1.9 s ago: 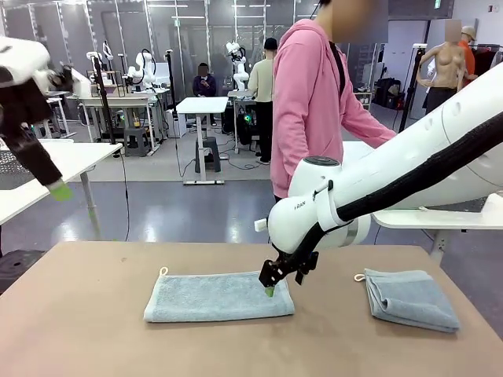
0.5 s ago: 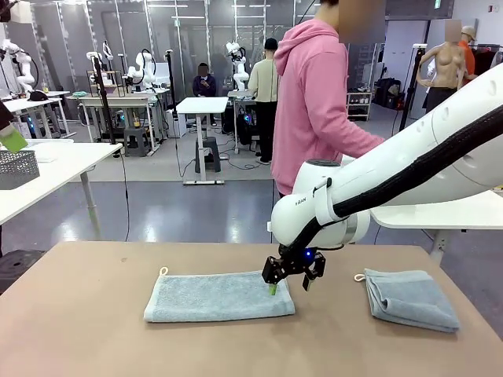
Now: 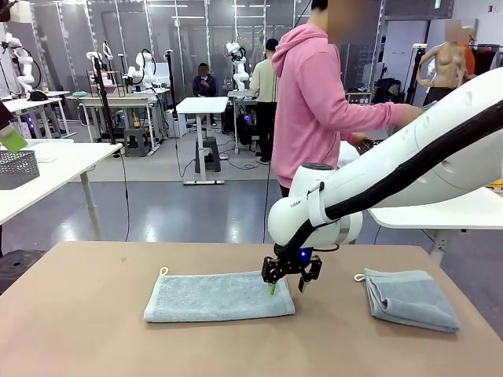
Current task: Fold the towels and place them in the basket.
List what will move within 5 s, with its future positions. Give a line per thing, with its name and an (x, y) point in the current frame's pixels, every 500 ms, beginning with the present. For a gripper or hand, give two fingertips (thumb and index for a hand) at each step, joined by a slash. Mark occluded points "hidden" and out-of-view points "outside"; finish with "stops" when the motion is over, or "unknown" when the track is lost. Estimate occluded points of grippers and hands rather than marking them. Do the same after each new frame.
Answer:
light blue towel: (220, 297) (220, 297) (220, 297) (237, 296) (255, 296) (266, 296) (252, 299) (244, 299) (235, 298) stops
hand on the left: (426, 113)/(431, 120) outside outside outside outside outside (325, 228)/(318, 233) outside outside outside outside
hand on the right: (370, 139)/(367, 146) (365, 145)/(362, 152) outside outside outside (371, 122)/(369, 128) outside outside outside outside outside
robot's right gripper: (302, 290)/(272, 291) (290, 295)/(274, 295) (285, 295)/(275, 295) (280, 295)/(278, 295) (298, 285)/(296, 285) (317, 265)/(315, 266) (274, 268)/(271, 268) (233, 279)/(231, 280) (224, 282)/(203, 282) (226, 281)/(201, 280) (235, 275)/(200, 274)

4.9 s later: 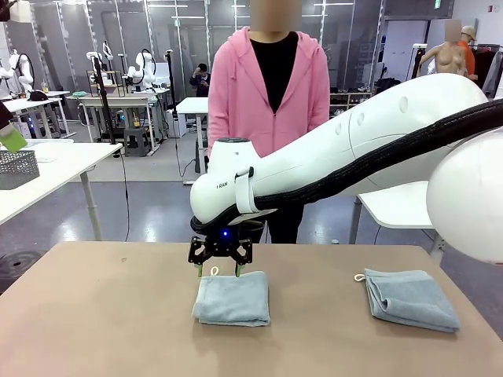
light blue towel: (232, 299) (232, 299) (232, 299) (232, 299) (232, 299) (232, 299) (232, 299) (232, 299) (230, 299) (225, 299) (221, 299)
hand on the left: outside outside outside outside outside (261, 213)/(257, 217) (248, 215)/(244, 220) (237, 216)/(233, 222) stops
hand on the right: outside outside (300, 207)/(302, 211) (307, 211)/(310, 217) (325, 216)/(328, 223) (331, 218)/(334, 225) outside outside outside outside outside
robot's right gripper: (235, 275)/(200, 274) (233, 276)/(198, 275) (233, 276)/(198, 275) (233, 276)/(198, 275) (235, 262)/(199, 256) (278, 271)/(245, 253) (280, 290)/(254, 268) (274, 297)/(252, 274) (262, 303)/(245, 283) (253, 301)/(242, 287) (246, 298)/(244, 296)

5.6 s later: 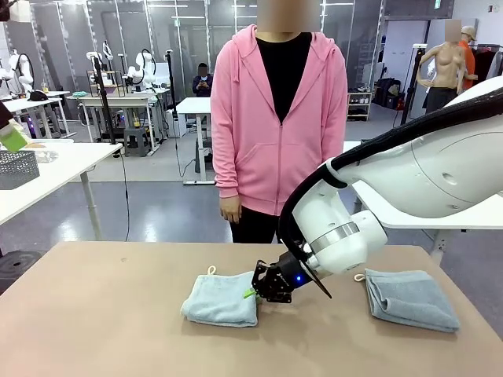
light blue towel: (221, 299) (239, 291) (296, 274) (343, 265) (391, 256) (398, 269) (405, 283) (412, 296) stops
hand on the left: (240, 217)/(237, 223) (240, 217)/(236, 223) (237, 217)/(233, 223) (237, 217)/(233, 223) (237, 217)/(233, 223) (240, 216)/(236, 222) (243, 216)/(239, 221) (245, 215)/(241, 221) (257, 213)/(253, 219) (270, 212)/(266, 218) (270, 217)/(265, 223)
hand on the right: outside outside (311, 217)/(314, 224) (312, 217)/(315, 224) (312, 218)/(315, 225) (315, 218)/(318, 225) (318, 218)/(320, 225) (321, 218)/(323, 225) (327, 218)/(330, 225) (333, 219)/(334, 226) (335, 221)/(337, 229)
robot's right gripper: (247, 298)/(245, 297) (254, 280)/(253, 279) (293, 253)/(292, 252) (360, 237)/(358, 236) (394, 236)/(392, 235) (398, 244)/(396, 243) (433, 260)/(409, 257) (454, 273)/(426, 274) (455, 268)/(419, 270) (456, 269)/(420, 270) (460, 264)/(423, 266)

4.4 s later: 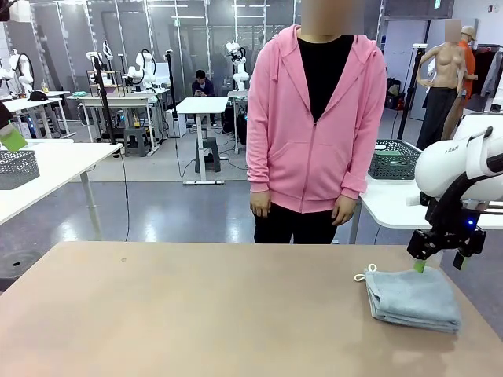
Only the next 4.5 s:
light blue towel: (412, 296) (412, 296) (412, 296) (412, 296) (400, 218) (391, 155) stops
folded gray-blue towel: (410, 300) (410, 300) (410, 300) (410, 300) (399, 223) (390, 161) stops
hand on the left: (270, 212)/(266, 218) (270, 214)/(266, 220) (268, 229)/(264, 235) (248, 234)/(243, 240) (280, 235)/(275, 241) (315, 230)/(308, 236) (345, 207)/(336, 214) (336, 215)/(325, 221) (340, 216)/(330, 222) (324, 226)/(314, 232)
hand on the right: (332, 218)/(334, 225) (334, 221)/(336, 228) (340, 224)/(341, 232) (431, 279)/(461, 293) (404, 203)/(424, 209) (382, 143)/(393, 144) (381, 143)/(386, 145) (381, 119)/(384, 117) outside outside
robot's right gripper: (456, 269)/(420, 270) (456, 268)/(420, 270) outside/(473, 211) outside outside outside stops

